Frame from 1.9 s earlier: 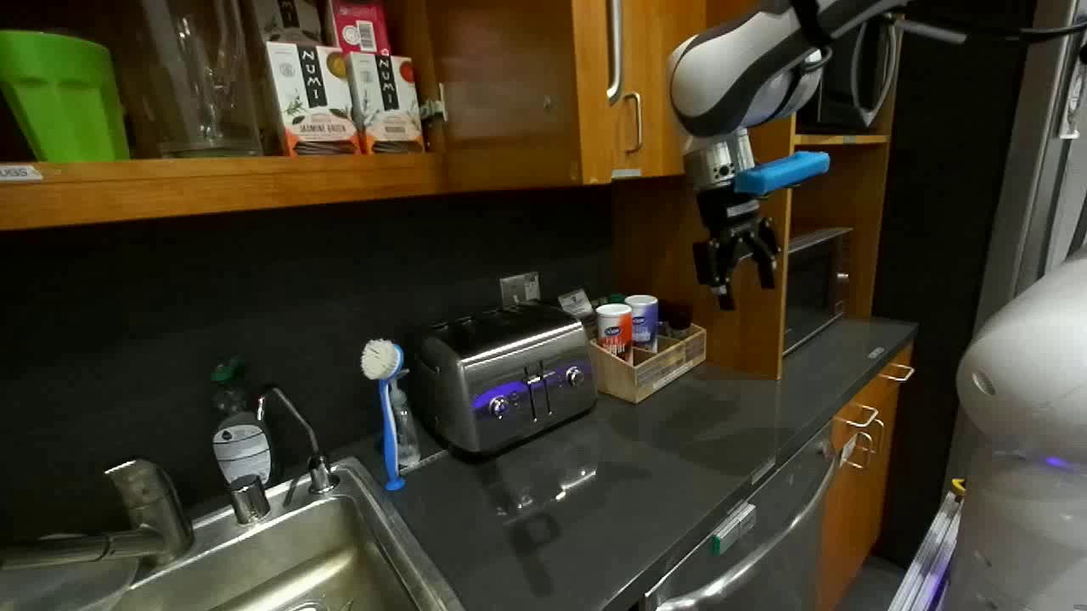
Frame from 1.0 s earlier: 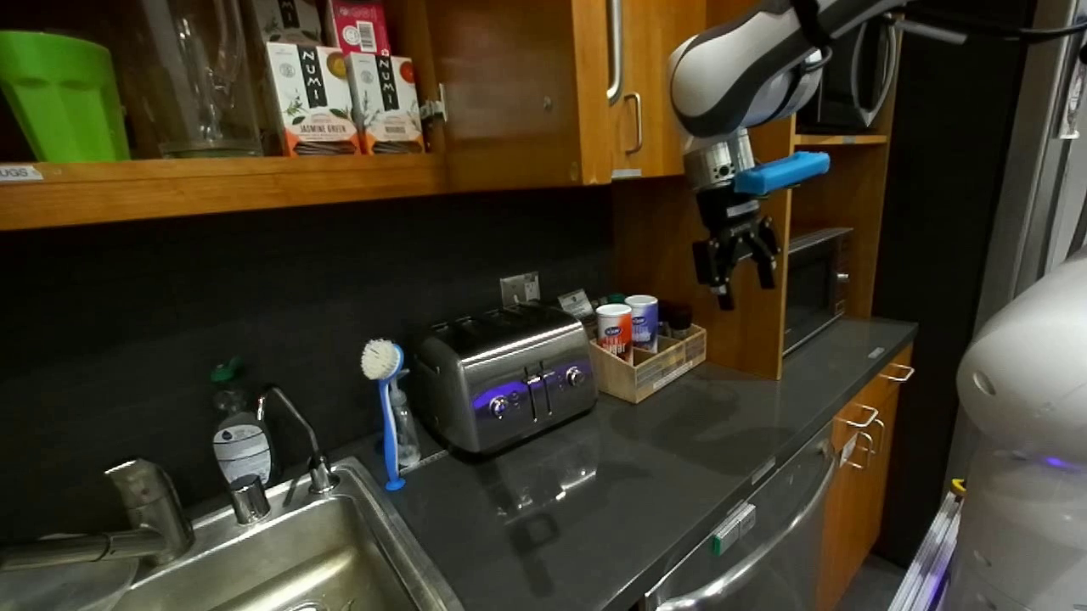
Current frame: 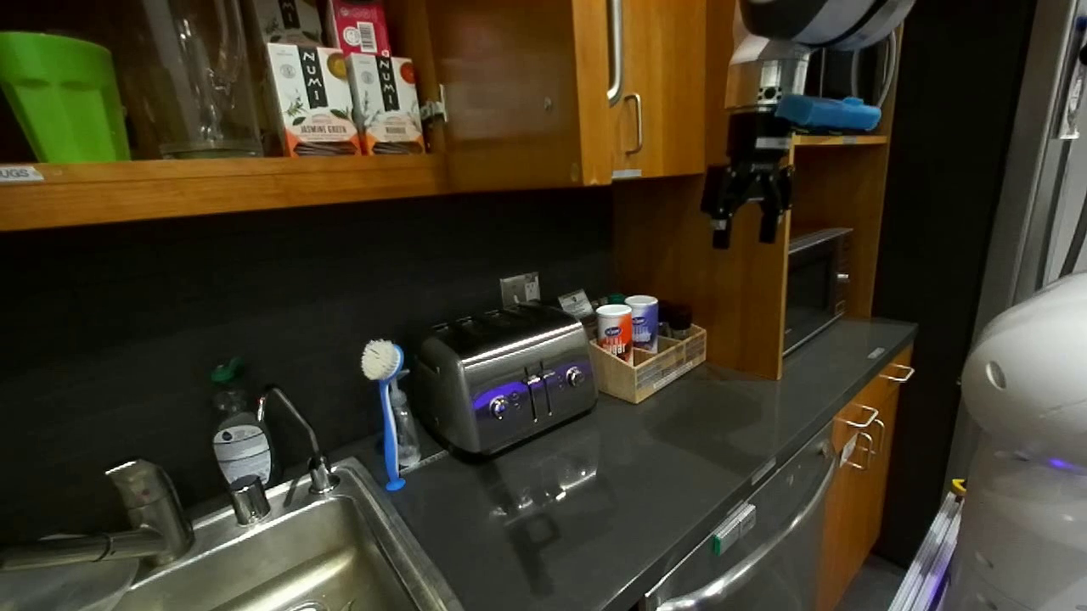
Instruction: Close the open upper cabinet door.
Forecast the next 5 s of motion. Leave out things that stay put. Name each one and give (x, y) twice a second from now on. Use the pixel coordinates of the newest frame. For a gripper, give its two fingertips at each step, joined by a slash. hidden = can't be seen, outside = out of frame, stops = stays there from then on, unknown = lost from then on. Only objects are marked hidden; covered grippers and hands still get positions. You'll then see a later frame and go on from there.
black two-finger gripper: (720, 246)/(768, 241) (777, 241)/(806, 243) (779, 230)/(797, 231) (776, 218)/(786, 218) (756, 203)/(765, 204) (735, 189)/(744, 190) (718, 176)/(726, 178) (703, 165)/(712, 168) (689, 154)/(697, 158) (685, 145)/(694, 150) (690, 137)/(698, 144)

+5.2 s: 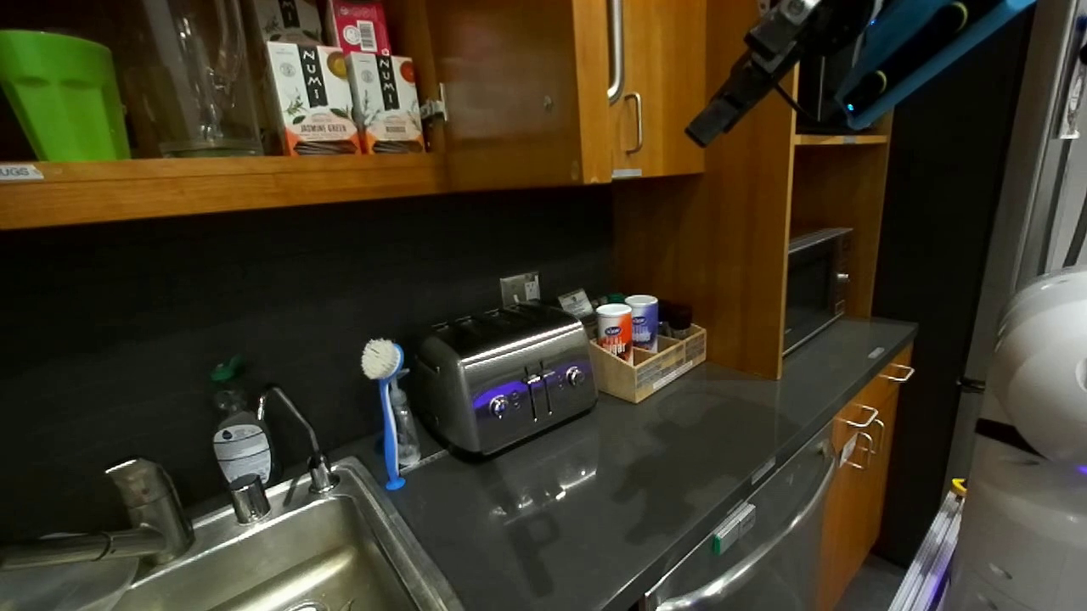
wooden cabinet door with metal handle: (523, 92) (523, 92) (523, 92) (523, 92) (520, 92) (518, 92) (502, 92) (477, 92) (475, 92) (480, 92) (488, 92)
black two-finger gripper: (691, 134)/(700, 141) (665, 117)/(673, 124) (639, 100)/(646, 107) (616, 84)/(623, 90) (604, 68)/(611, 75) (593, 53)/(598, 60) (561, 102)/(566, 109) (527, 184)/(533, 191) (520, 188)/(527, 195) (533, 157)/(540, 164) (536, 136)/(545, 143)

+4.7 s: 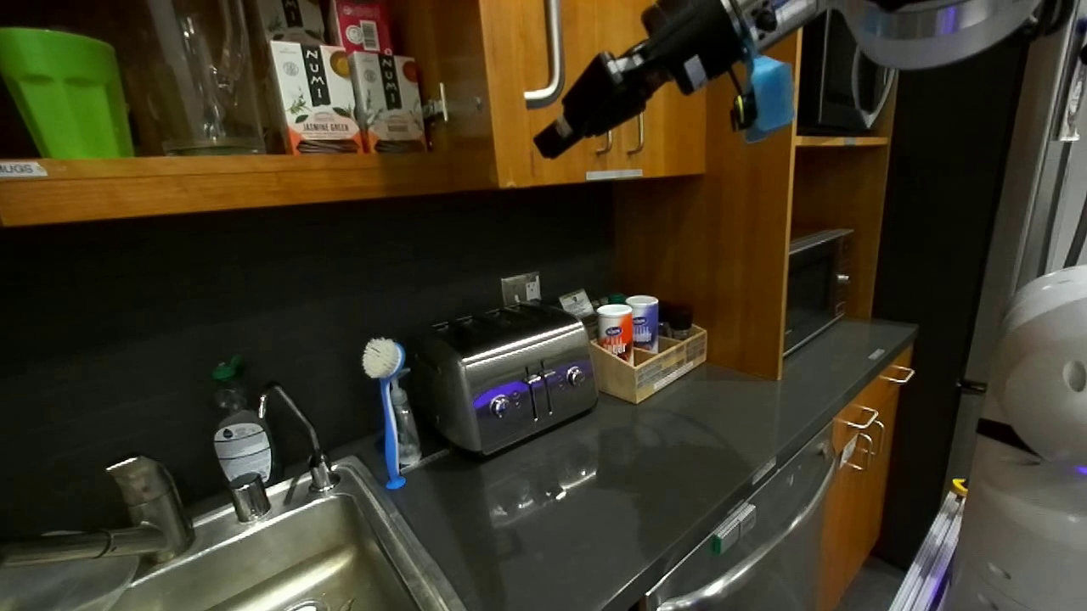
wooden cabinet door with metal handle: (482, 92) (490, 92) (487, 92) (438, 95) (388, 97) (338, 99) (290, 101) (259, 103) stops
black two-finger gripper: (538, 144)/(547, 151) (535, 132)/(544, 138) (521, 131)/(530, 137) (486, 139)/(498, 150) (426, 136)/(439, 148) (367, 133)/(381, 145) (346, 141)/(360, 153) (318, 137)/(331, 150) (280, 128)/(295, 142) (248, 126)/(263, 141) (221, 99)/(235, 113)

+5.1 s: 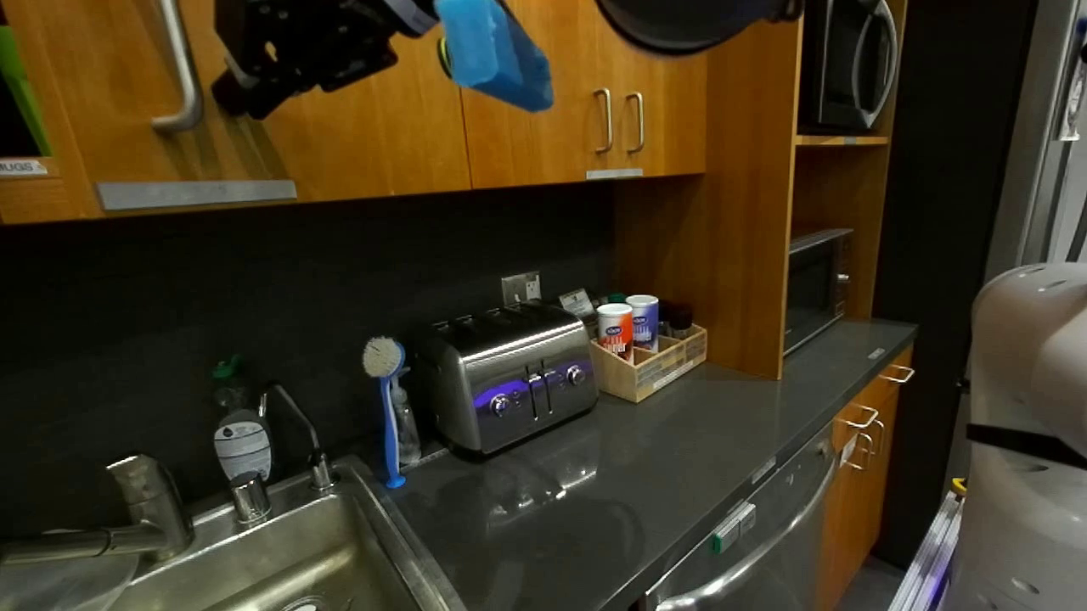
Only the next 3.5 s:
wooden cabinet door with metal handle: (251, 104) (231, 104) stops
black two-finger gripper: (217, 95)/(231, 109) (201, 60)/(215, 72) (193, 66)/(207, 77) (197, 74)/(211, 84) (198, 81)/(243, 89) (275, 87)/(344, 95) (392, 129)/(457, 132) (474, 170)/(528, 166)

